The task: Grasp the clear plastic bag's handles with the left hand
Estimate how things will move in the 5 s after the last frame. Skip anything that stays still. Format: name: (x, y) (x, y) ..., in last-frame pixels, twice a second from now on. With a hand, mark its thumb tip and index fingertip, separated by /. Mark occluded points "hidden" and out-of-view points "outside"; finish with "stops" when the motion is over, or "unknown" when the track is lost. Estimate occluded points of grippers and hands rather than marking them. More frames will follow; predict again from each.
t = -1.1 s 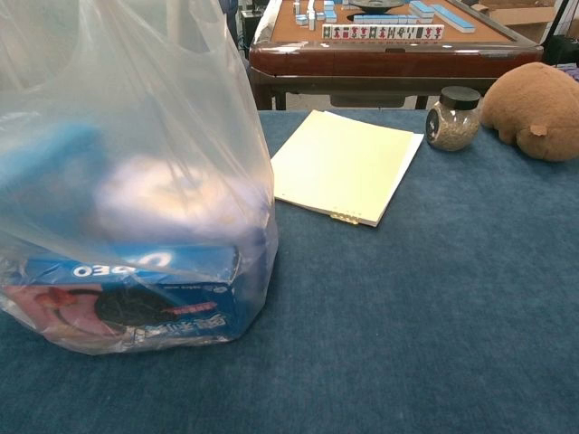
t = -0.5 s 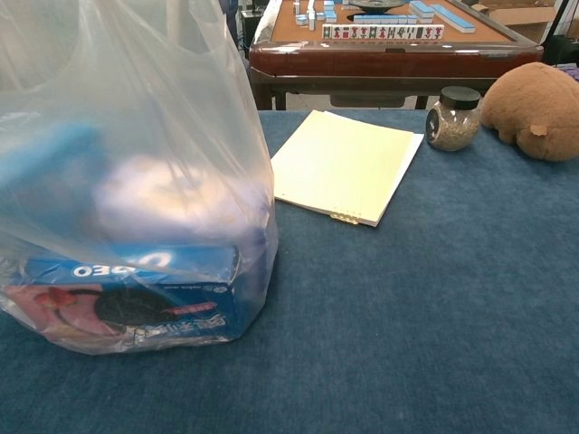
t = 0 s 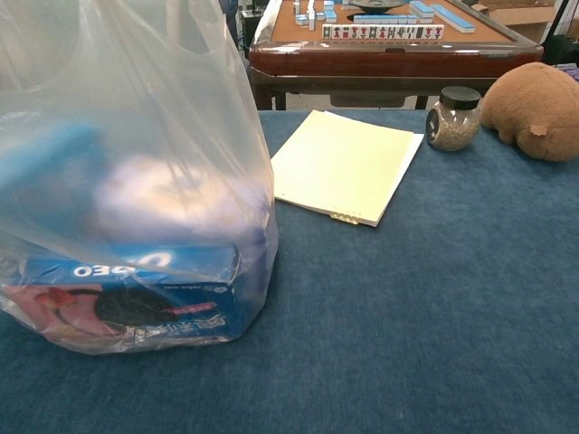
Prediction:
clear plastic bag of snack boxes: (132, 179) (132, 179) (132, 179) (132, 179) (132, 179) (132, 179) (134, 181) (134, 181) (135, 180) (148, 177) (162, 175)
left robot hand: outside outside outside outside outside (4, 14)/(15, 2) (89, 20)/(114, 5) (155, 18)/(176, 4) (191, 23)/(207, 5) outside (254, 10)/(278, 13)

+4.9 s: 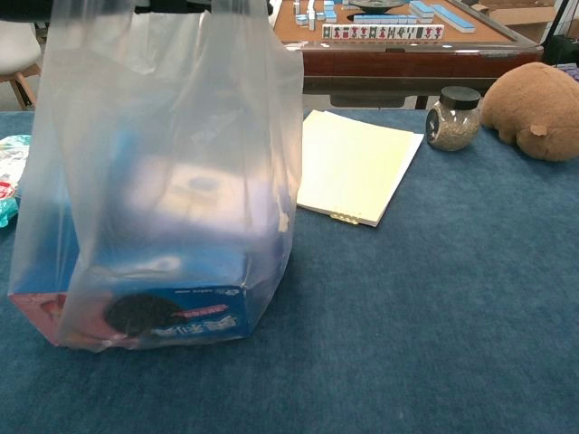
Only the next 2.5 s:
clear plastic bag of snack boxes: (159, 175) (174, 176) (171, 175) (161, 174) (150, 173) (146, 174)
left robot hand: (248, 8)/(271, 10) (279, 20)/(308, 24) (266, 5)/(293, 1) outside outside outside

